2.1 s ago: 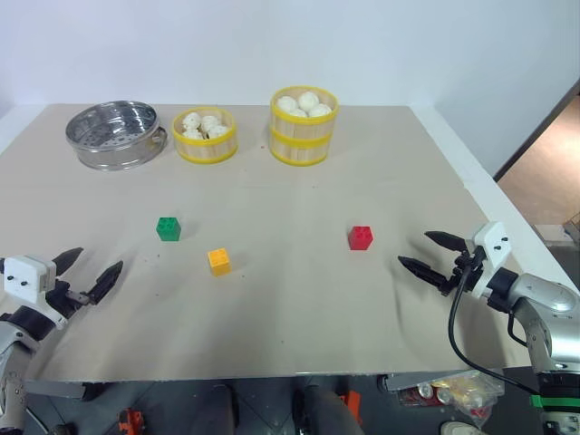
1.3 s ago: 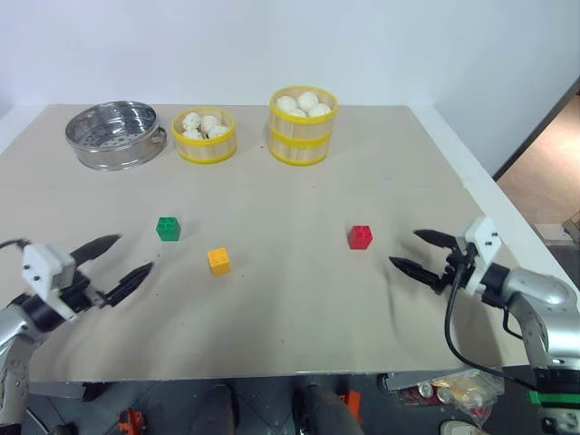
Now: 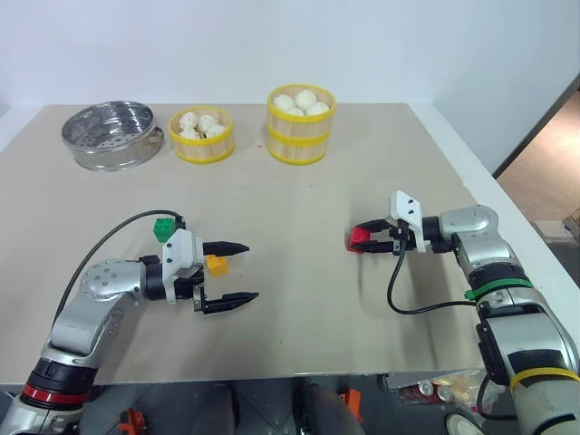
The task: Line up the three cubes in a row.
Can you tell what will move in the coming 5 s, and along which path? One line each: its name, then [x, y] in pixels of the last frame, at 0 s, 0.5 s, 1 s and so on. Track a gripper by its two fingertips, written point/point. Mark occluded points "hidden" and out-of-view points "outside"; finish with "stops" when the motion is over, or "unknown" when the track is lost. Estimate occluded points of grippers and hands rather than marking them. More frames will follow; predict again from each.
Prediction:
red cube: [358, 239] [342, 240] [313, 250] [310, 255] stops
green cube: [168, 229] [168, 229] [168, 229] [168, 229] [168, 229] [168, 229] [168, 229] [165, 229] [160, 228] [167, 224] [241, 231]
left gripper: [250, 248]/[259, 294] [245, 255]/[255, 299] [235, 256]/[246, 300] [234, 255]/[246, 298] [207, 239]/[227, 274] [115, 197]/[161, 204] [119, 212]/[168, 214] [136, 220]/[171, 220] [148, 225]/[171, 224] [158, 219]/[180, 225] [242, 222]/[251, 241]
right gripper: [354, 227]/[351, 246] [337, 228]/[335, 247] [305, 237]/[306, 258] [302, 241]/[304, 264] [302, 227]/[306, 264] [308, 193]/[302, 234] [309, 181]/[300, 222] [304, 187]/[296, 229] [300, 190]/[293, 234] [300, 184]/[292, 229] [303, 178]/[295, 223]

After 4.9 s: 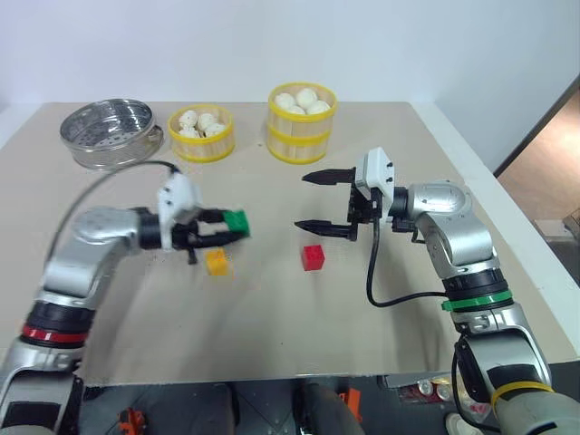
green cube: [236, 224] [260, 252] [270, 254] [267, 258] [262, 259] stops
left gripper: [237, 216]/[246, 234] [260, 241]/[266, 262] [271, 244]/[277, 264] [271, 246]/[275, 267] [261, 228]/[269, 263] [235, 211]/[248, 245] [194, 216]/[212, 247] [202, 236]/[215, 269] [213, 237]/[223, 271] [217, 253]/[225, 267] [222, 261]/[228, 278]
right gripper: [302, 179]/[294, 223] [307, 178]/[298, 222] [311, 180]/[303, 224] [313, 181]/[304, 225] [314, 184]/[305, 227] [313, 185]/[304, 228] [308, 189]/[301, 233] [305, 199]/[301, 243] [305, 201]/[301, 245] [310, 205]/[306, 248] [310, 205]/[306, 248]

